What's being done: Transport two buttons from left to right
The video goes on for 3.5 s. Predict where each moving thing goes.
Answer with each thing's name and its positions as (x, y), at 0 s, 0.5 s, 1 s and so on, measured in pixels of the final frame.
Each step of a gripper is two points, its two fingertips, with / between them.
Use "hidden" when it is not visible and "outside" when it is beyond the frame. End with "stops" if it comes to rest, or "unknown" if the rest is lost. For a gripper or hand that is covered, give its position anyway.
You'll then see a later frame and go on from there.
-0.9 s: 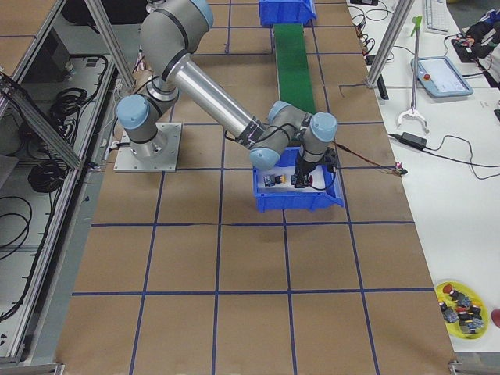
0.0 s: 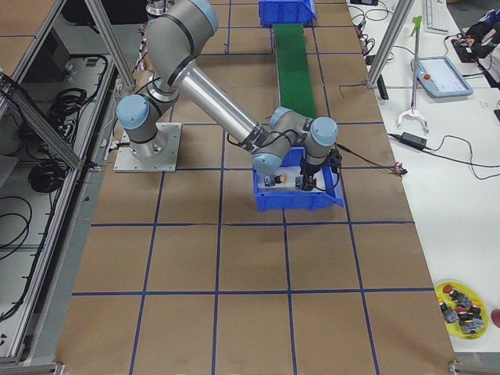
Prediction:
robot's right gripper: (304, 172)/(306, 191) (309, 162)/(312, 182) (307, 120)/(309, 139) (299, 71)/(301, 87) (280, 50)/(282, 65) (269, 46)/(270, 61) stops

